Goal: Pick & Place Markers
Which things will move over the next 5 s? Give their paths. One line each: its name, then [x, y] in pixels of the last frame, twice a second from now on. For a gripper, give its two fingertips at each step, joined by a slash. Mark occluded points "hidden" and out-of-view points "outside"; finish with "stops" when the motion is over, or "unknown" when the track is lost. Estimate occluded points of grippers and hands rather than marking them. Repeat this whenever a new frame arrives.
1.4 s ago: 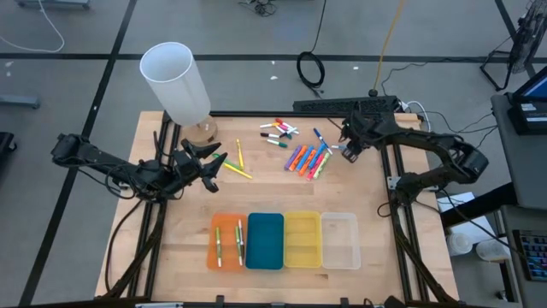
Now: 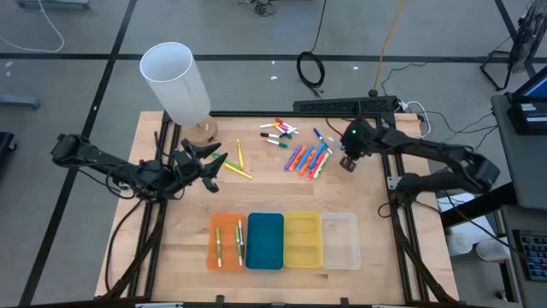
light blue and white marker: hidden hidden [286, 181] [287, 181] [288, 181] [288, 181] [288, 181] [276, 193] [259, 211] [245, 230] [231, 248]
robot's left gripper: [222, 144]/[228, 153] [239, 155]/[242, 166] [275, 167]/[276, 179] [288, 177]/[288, 189] [288, 176]/[288, 188] [290, 176]/[290, 188] [295, 177]/[295, 189] [290, 181]/[290, 184] [244, 233]/[244, 235] [229, 231]/[231, 238] [235, 208]/[237, 223]
robot's right gripper: [346, 151]/[346, 150] [312, 160]/[312, 159] [287, 185]/[287, 184] [286, 185]/[286, 184] [286, 185]/[286, 184] [286, 185]/[286, 184] [286, 185]/[286, 184] [286, 185]/[286, 182] [298, 184]/[298, 178] stops

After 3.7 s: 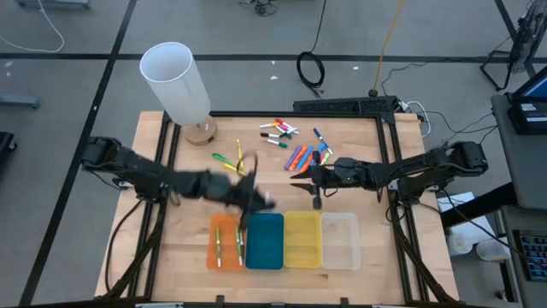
light blue and white marker: [268, 200] [253, 219] [239, 237] [231, 248] stops
dark blue and white marker: [323, 141] [323, 141] [323, 141] [323, 141] [323, 141] [323, 141] [319, 143] [311, 146] [294, 172] [290, 182] [278, 186]
robot's left gripper: [275, 208]/[275, 210] [231, 229]/[232, 230] [230, 228]/[232, 238] [231, 183]/[235, 200] [236, 148]/[240, 163] [239, 145]/[243, 159] [239, 144]/[243, 157] [242, 148]/[245, 160] [260, 159]/[262, 170] [289, 181]/[288, 191] [297, 182]/[297, 186]
robot's right gripper: [291, 183]/[291, 178] [300, 184]/[300, 179] [302, 185]/[301, 179] [305, 166]/[307, 160] [330, 142]/[334, 138] [324, 152]/[328, 149] [328, 152]/[328, 152] [314, 143]/[314, 143] [292, 178]/[292, 177] [290, 184]/[290, 183] [290, 185]/[290, 183]

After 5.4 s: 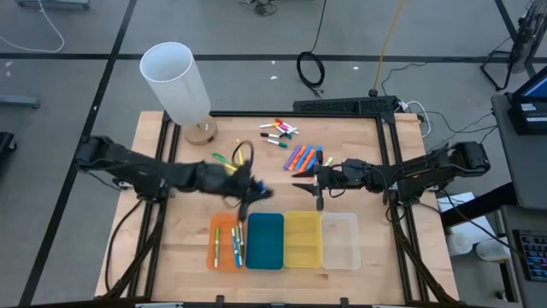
dark blue and white marker: [262, 191] [221, 230] [230, 252] [221, 240] stops
yellow pen: [240, 154] [240, 154] [240, 154] [240, 154] [240, 154] [240, 154] [243, 155] [256, 156] [281, 165] [278, 163] [278, 162]
robot's left gripper: [273, 195]/[273, 197] [231, 232]/[231, 234] [231, 228]/[232, 235] [231, 180]/[234, 190] [237, 152]/[245, 157] [237, 156]/[245, 160] [232, 160]/[236, 162] [244, 149]/[244, 149] [246, 151]/[247, 152] [255, 153]/[261, 160] [271, 158]/[276, 166]

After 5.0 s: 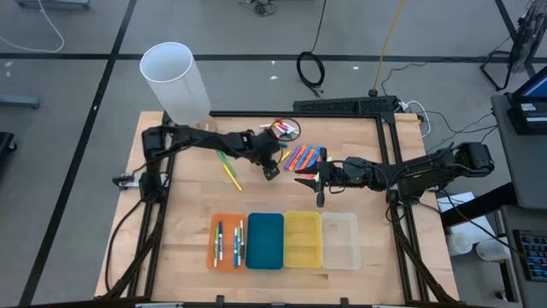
yellow pen: [278, 162] [279, 161] [278, 158] [281, 159] [317, 194] [365, 205] [374, 208] [373, 208] [371, 208] hidden [373, 211]
purple highlighter: [292, 157] [292, 157] [298, 160] [303, 163] stops
orange highlighter: [297, 157] [297, 157] [303, 160] [308, 163] [312, 165] stops
blue highlighter: [303, 157] [303, 157] [309, 159] [313, 162] [318, 164] [322, 166] stops
orange highlighter: [306, 162] [307, 162] [312, 164] [316, 166] [320, 169] [325, 171] stops
blue highlighter: [314, 157] [314, 157] [320, 160] [323, 163] hidden hidden [338, 171] [346, 175] [356, 179] [364, 183] [365, 184]
pink highlighter: [315, 167] [315, 167] [320, 169] [324, 172] [331, 175] [335, 177] [339, 181] [347, 186] [356, 190] [367, 189] [375, 180]
light green highlighter: [322, 169] [322, 169] [323, 169] hidden hidden [347, 184] [352, 188] hidden hidden hidden hidden
clear plastic tray: [341, 240] [341, 240] [341, 240] [341, 240] [341, 240] [341, 240] [341, 240] [341, 240] [341, 245] [343, 262] [344, 267]
robot's left gripper: [271, 158]/[276, 166] [265, 162]/[268, 169] [265, 167]/[265, 167] [267, 156]/[268, 157] [268, 173]/[268, 173] [262, 181]/[262, 181] [262, 180]/[262, 181] [261, 165]/[261, 167] [261, 156]/[261, 158] stops
robot's right gripper: [294, 178]/[295, 173] [294, 178]/[295, 173] [294, 179]/[295, 173] [296, 180]/[296, 174] [302, 171]/[303, 165] [305, 173]/[307, 167] [358, 199]/[362, 195] [373, 205]/[382, 203] [366, 216]/[376, 216] [365, 213]/[374, 213] [373, 212]/[381, 213]

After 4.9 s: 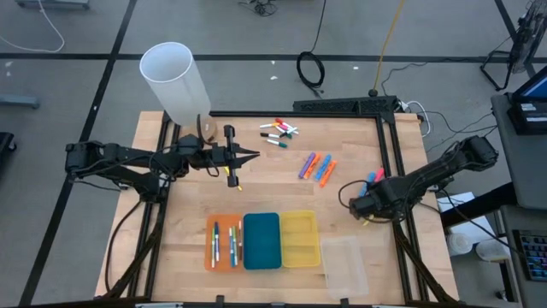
yellow pen: [373, 211] hidden hidden hidden hidden [353, 274] [343, 262] [332, 249] [327, 240] stops
blue highlighter: [367, 185] [360, 181] [354, 177] [347, 171] [338, 164] [331, 157] stops
pink highlighter: [375, 181] [373, 178] [370, 175] [366, 168] [360, 154] [354, 141] [352, 136] stops
light green highlighter: hidden hidden hidden hidden hidden [351, 157] [354, 163] [356, 169] [359, 176] [361, 182] hidden
clear plastic tray: [344, 267] [344, 267] [344, 267] [345, 267] [345, 268] [345, 268] [345, 264] [341, 253] [338, 243] stops
robot's right gripper: [372, 212]/[380, 212] [377, 213]/[383, 213] [377, 210]/[377, 210] [354, 194]/[354, 194] [330, 240]/[330, 240] [355, 269]/[356, 269] [344, 262]/[345, 262] [327, 245]/[328, 245] [324, 239]/[327, 238] [322, 239]/[331, 236] [355, 216]/[364, 212]

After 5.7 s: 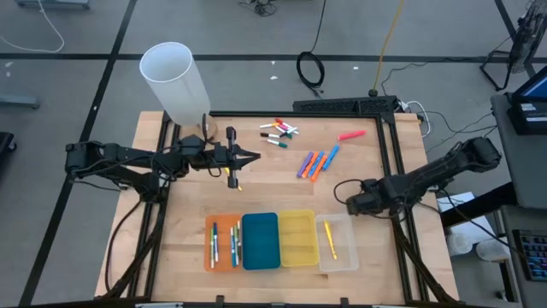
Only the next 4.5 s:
green pen: [227, 164] [227, 164] [227, 164] [227, 164] hidden hidden hidden hidden hidden [238, 154]
robot's left gripper: [261, 155]/[261, 157] [261, 155]/[261, 157] [260, 151]/[260, 153] [256, 150]/[256, 152] [234, 164]/[242, 173] [227, 177]/[238, 181] [214, 177]/[226, 180] [215, 181]/[225, 184] [219, 184]/[220, 185] [232, 170]/[233, 170]
robot's right gripper: [372, 203]/[372, 203] [352, 171]/[352, 171] [310, 178]/[310, 178] [315, 182]/[315, 182] [318, 164]/[318, 163] stops

